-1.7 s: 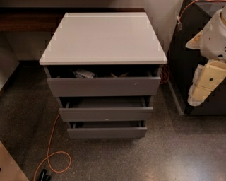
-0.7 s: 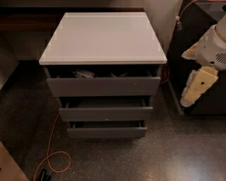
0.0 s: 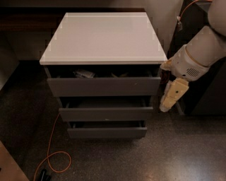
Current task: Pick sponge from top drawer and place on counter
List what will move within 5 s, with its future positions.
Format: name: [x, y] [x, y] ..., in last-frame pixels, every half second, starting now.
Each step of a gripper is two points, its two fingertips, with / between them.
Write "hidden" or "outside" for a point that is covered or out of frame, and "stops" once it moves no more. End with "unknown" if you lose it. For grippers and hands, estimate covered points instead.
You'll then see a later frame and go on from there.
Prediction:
green and yellow sponge: [120, 72] [120, 72] [120, 72] [120, 72] [120, 72] [120, 72] [120, 72] [120, 72] [120, 72] [120, 74] [120, 78]
robot gripper: [161, 67]/[163, 110] [149, 72]/[153, 113] [142, 73]/[147, 114] [139, 74]/[145, 114] [137, 76]/[142, 114] [134, 76]/[139, 112] [132, 74]/[136, 109] [131, 73]/[134, 105] [130, 74]/[132, 100] [129, 77]/[129, 95] [128, 83]/[129, 94]

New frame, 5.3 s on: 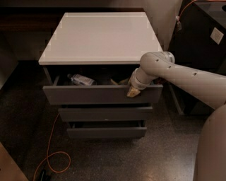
robot gripper: [128, 84]/[128, 96] [128, 84]/[128, 96] [127, 84]/[127, 97] [127, 84]/[127, 97] [127, 84]/[127, 97] [127, 84]/[127, 97] [127, 84]/[127, 97] [127, 84]/[127, 97] [127, 84]/[127, 97] [126, 84]/[126, 100] [124, 92]/[124, 106]

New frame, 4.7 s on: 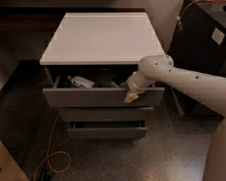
robot gripper: [126, 84]/[126, 102] [124, 97]/[124, 109] [121, 109]/[122, 116] [121, 114]/[121, 117] [122, 103]/[123, 106] [123, 92]/[124, 95] [122, 86]/[123, 89] [121, 84]/[121, 86] [120, 85]/[121, 88] [120, 87]/[121, 90] [120, 90]/[121, 92]

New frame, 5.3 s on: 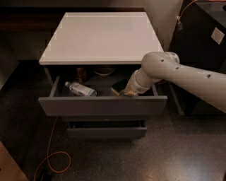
green and yellow sponge: [121, 88] [121, 91] [121, 95] [121, 98] [121, 98] [121, 98] [121, 98] [121, 98] [121, 98] [122, 98] [123, 100]
gray drawer: [103, 93] [103, 95] [103, 99] [102, 101] stops
robot gripper: [120, 93]/[121, 95] [120, 97]/[120, 100] [120, 103]/[120, 105] [119, 106]/[120, 108] [120, 106]/[120, 108] [121, 100]/[122, 104] [124, 93]/[125, 103] [122, 79]/[132, 108] [118, 81]/[133, 109] [116, 85]/[132, 109] [118, 91]/[129, 108]

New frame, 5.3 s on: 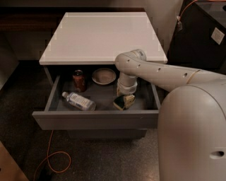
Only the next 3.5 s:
green and yellow sponge: [124, 101] [124, 97] [123, 93] [120, 86] [118, 75] [115, 64] [114, 55] [113, 50]
robot gripper: [119, 95]/[127, 107] [118, 90]/[126, 103] [118, 86]/[126, 98] [115, 79]/[122, 92] [113, 68]/[120, 81] [112, 57]/[118, 71] [111, 49]/[115, 62] [111, 45]/[115, 57]

